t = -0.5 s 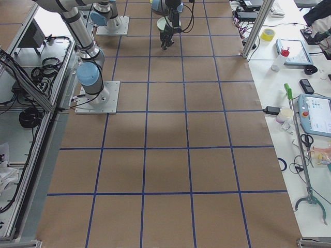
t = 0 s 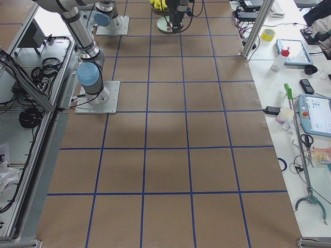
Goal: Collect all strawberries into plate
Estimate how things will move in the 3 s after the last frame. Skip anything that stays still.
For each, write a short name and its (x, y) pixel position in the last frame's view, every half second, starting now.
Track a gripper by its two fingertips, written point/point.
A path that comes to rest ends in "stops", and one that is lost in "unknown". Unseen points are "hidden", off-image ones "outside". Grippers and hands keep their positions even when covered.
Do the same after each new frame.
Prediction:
robot's left gripper: (173, 32)/(175, 35) (173, 23)/(175, 25) (170, 23)/(171, 25) (174, 15)/(177, 21) (177, 2)/(181, 8) outside outside

